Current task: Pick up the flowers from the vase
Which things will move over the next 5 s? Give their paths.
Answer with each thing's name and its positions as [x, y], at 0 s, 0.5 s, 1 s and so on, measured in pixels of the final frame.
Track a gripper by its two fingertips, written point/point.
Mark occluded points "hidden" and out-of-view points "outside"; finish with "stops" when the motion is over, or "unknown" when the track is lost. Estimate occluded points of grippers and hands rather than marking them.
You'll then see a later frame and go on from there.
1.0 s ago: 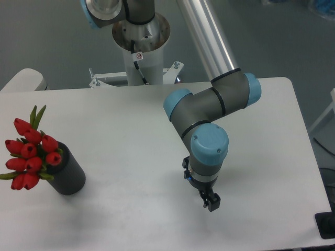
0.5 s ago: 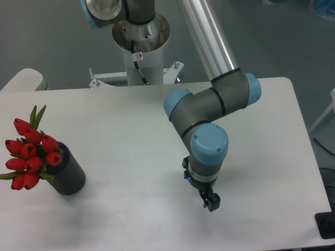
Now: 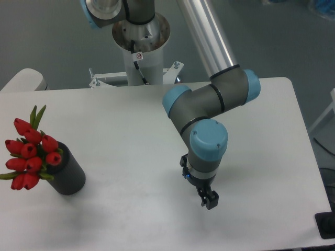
red tulip bouquet: [35, 156] [35, 156] [35, 156] [35, 156] [35, 156] [35, 156] [35, 156] [33, 156] [28, 157] [31, 156] [36, 151]
gripper: [204, 202]/[189, 177] [173, 202]/[155, 176] [138, 183]/[122, 157] [117, 173]/[102, 147] [100, 171]/[84, 143] [75, 170]/[59, 141] [57, 171]/[44, 141] [47, 169]/[37, 147] [38, 164]/[34, 154] [40, 163]/[35, 153] [41, 159]/[35, 148]

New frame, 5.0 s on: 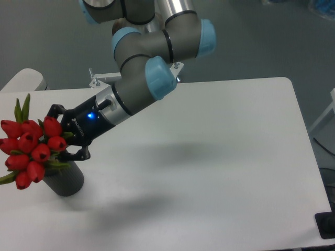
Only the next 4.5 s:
red tulip bouquet: [36, 151] [39, 149] [52, 148] [69, 148] [96, 149] [127, 163] [154, 181] [168, 190] [171, 193] [174, 196]
gripper: [41, 159]/[35, 148] [40, 158]/[33, 147] [47, 158]/[39, 146] [61, 157]/[51, 145] [92, 161]/[81, 149] [129, 179]/[118, 169] [165, 188]/[155, 181] [180, 193]/[171, 187] [190, 192]/[183, 187] [189, 192]/[182, 186]

